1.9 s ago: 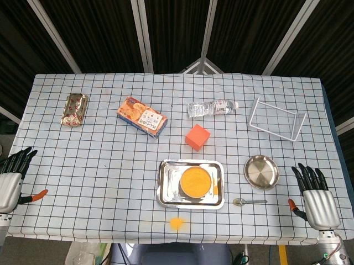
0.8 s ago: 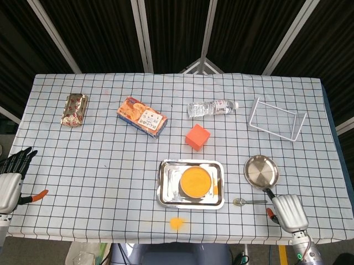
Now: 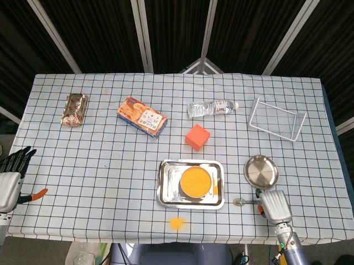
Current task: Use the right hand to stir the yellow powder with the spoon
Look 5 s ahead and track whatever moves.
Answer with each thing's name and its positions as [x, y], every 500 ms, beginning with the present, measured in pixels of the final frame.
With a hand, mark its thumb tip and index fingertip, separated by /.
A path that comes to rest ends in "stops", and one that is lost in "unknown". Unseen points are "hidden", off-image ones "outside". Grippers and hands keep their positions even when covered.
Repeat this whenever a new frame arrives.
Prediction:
metal spoon: [249, 202] [249, 202] [249, 202] [249, 202] [249, 202] [249, 202] [247, 202] [246, 194] [234, 182] [218, 179] [208, 178]
right robot hand: [259, 206]/[258, 197] [261, 204]/[259, 197] [260, 204]/[259, 197] [259, 204]/[257, 198] [256, 204]/[255, 200] [255, 204]/[254, 200] [255, 204]/[253, 200] [253, 196]/[252, 192] [242, 183]/[241, 179] [225, 180]/[224, 176] [214, 179]/[213, 174]

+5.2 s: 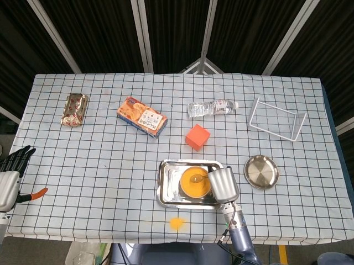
right robot hand: [212, 178]/[211, 173] [212, 179]/[211, 174] [211, 180]/[209, 176] [213, 181]/[211, 176] [219, 180]/[218, 176] [219, 183]/[218, 179] [219, 185]/[218, 180] [218, 185]/[217, 180] [219, 184]/[217, 177] [221, 184]/[219, 172] [225, 185]/[225, 177]

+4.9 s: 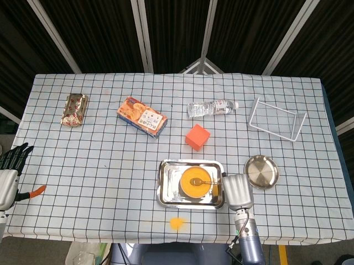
right robot hand: [224, 185]/[224, 177] [227, 184]/[227, 176] [225, 184]/[225, 178] [223, 184]/[223, 179] [221, 184]/[221, 180] [219, 184]/[219, 181] [219, 184]/[219, 181] [219, 185]/[219, 180] [215, 181]/[214, 176] [211, 178]/[210, 173] [210, 180]/[209, 176]

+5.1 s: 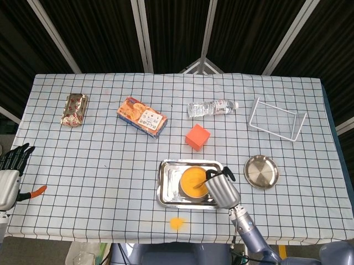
metal spoon: [205, 182] [212, 179] [213, 185] [209, 184] [206, 180] [206, 177] [211, 182] [211, 182] [208, 179] [206, 177] [205, 174]
right robot hand: [210, 180]/[209, 177] [216, 178]/[215, 174] [219, 181]/[217, 178] [215, 179]/[213, 177] [213, 175]/[211, 172] [212, 173]/[211, 171] [217, 178]/[215, 175] [217, 178]/[216, 175] [213, 174]/[212, 171] [212, 172]/[210, 168] [211, 171]/[209, 167]

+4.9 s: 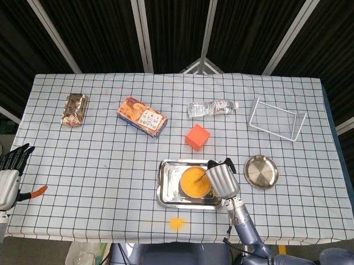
right robot hand: [211, 171]/[209, 167] [212, 168]/[210, 165] [209, 169]/[207, 166] [209, 173]/[207, 170] [210, 178]/[209, 174] [210, 171]/[209, 168] [210, 168]/[208, 165] [209, 167]/[208, 164] [210, 170]/[209, 167] [209, 175]/[207, 172] [210, 177]/[209, 173]

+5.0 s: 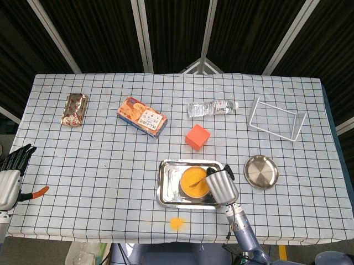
metal spoon: [202, 179] [207, 178] [208, 184] [207, 180] [205, 178] [204, 174] [203, 174] [203, 176] [203, 178] [219, 168] [261, 165]
right robot hand: [210, 177]/[209, 173] [215, 176]/[213, 172] [216, 181]/[214, 177] [214, 175]/[213, 172] [210, 172]/[208, 169] [210, 169]/[209, 166] [209, 169]/[207, 166] [208, 172]/[206, 168] [207, 174]/[205, 170] [227, 163]/[226, 160] [267, 162]/[267, 158]

